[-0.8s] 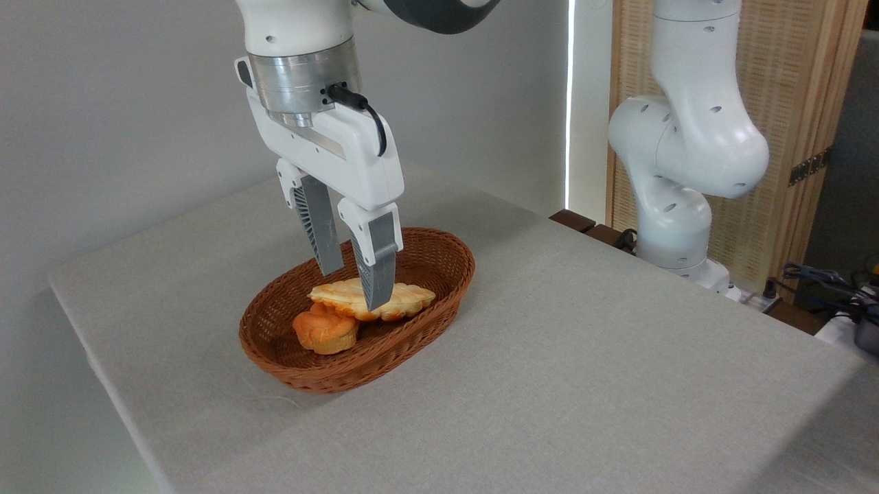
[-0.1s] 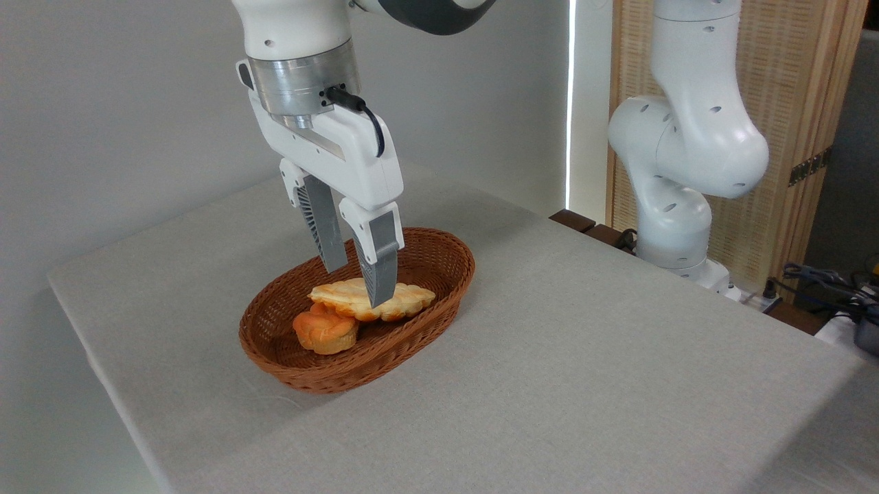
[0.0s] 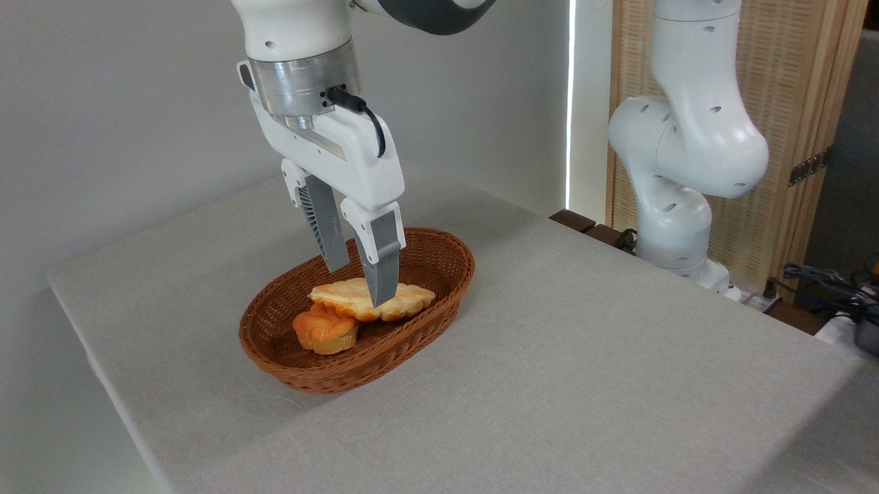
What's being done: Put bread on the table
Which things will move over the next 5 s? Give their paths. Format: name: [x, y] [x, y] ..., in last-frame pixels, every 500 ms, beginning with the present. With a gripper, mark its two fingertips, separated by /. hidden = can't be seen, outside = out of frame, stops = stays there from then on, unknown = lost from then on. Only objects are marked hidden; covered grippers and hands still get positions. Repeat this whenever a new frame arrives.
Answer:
long pale golden bread: [372, 299] [372, 299] [372, 299] [372, 299] [372, 299] [372, 299] [373, 300] [374, 300] [378, 302] [402, 316] [425, 329]
robot gripper: [385, 302]/[338, 268] [385, 302]/[338, 268] [379, 300]/[336, 266] [362, 301]/[330, 267] [355, 308]/[332, 276] [366, 315]/[345, 285] [372, 320]/[354, 292] [371, 317]/[356, 294] [374, 312]/[361, 296] [403, 326]/[381, 307] [432, 340]/[400, 318]

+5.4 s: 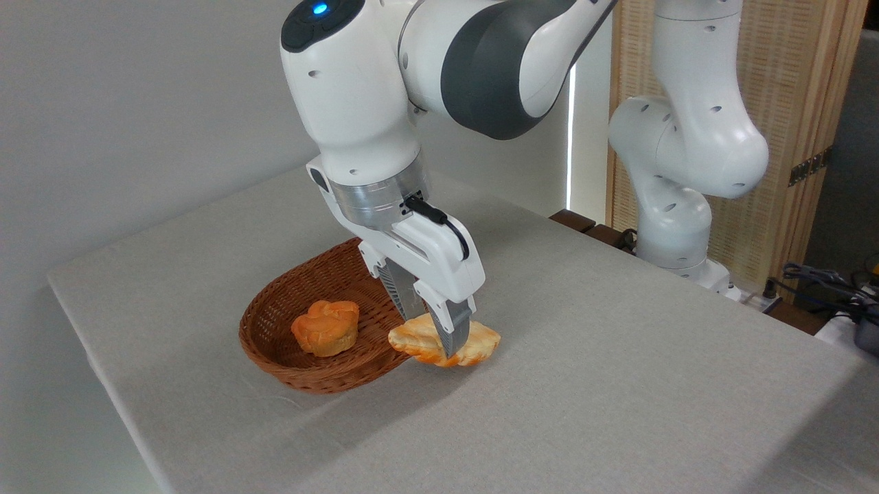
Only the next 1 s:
long pale golden bread: [444, 340] [437, 363] [430, 385]
robot gripper: [455, 351]/[416, 327] [427, 324]/[385, 296] [399, 298]/[353, 265]

